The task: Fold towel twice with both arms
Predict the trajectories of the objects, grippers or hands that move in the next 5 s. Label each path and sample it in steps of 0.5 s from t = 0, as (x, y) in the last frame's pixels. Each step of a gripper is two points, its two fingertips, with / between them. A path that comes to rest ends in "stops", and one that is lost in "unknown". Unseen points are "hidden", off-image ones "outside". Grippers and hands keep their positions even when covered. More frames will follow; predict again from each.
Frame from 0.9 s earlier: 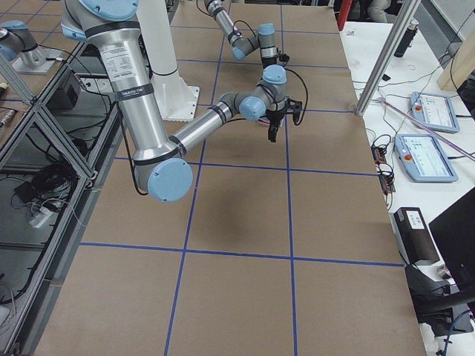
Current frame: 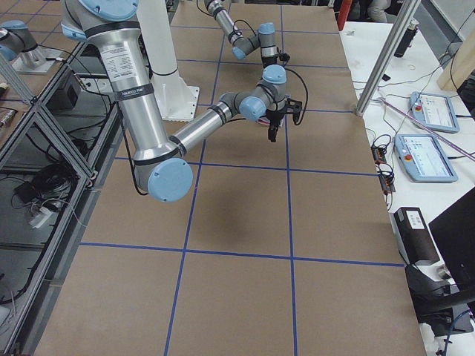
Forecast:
robot's left gripper: (273, 90)/(273, 90) (272, 84)/(272, 85) (266, 76)/(267, 76) (263, 68)/(263, 69) (263, 72)/(263, 72) (262, 81)/(262, 81) (263, 86)/(263, 86) (264, 88)/(264, 88) (267, 91)/(267, 91) (266, 88)/(268, 91) (265, 77)/(265, 82)

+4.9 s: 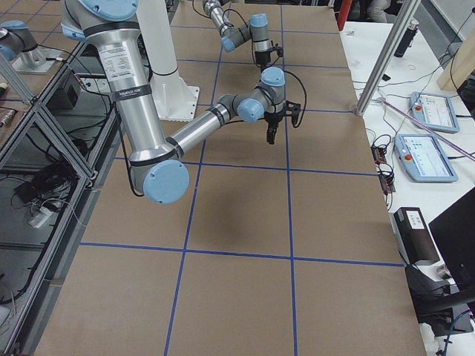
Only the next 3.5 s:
robot's left gripper: (266, 82)/(268, 87) (261, 59)/(259, 66) (263, 31)/(259, 38) (265, 11)/(260, 18) outside/(259, 2) outside outside outside
robot's right gripper: (275, 127)/(272, 143) (274, 146)/(272, 162) (265, 186)/(267, 205) (244, 220)/(246, 243) (244, 219)/(245, 244) (251, 215)/(251, 239) (253, 214)/(254, 238) (249, 219)/(249, 243)

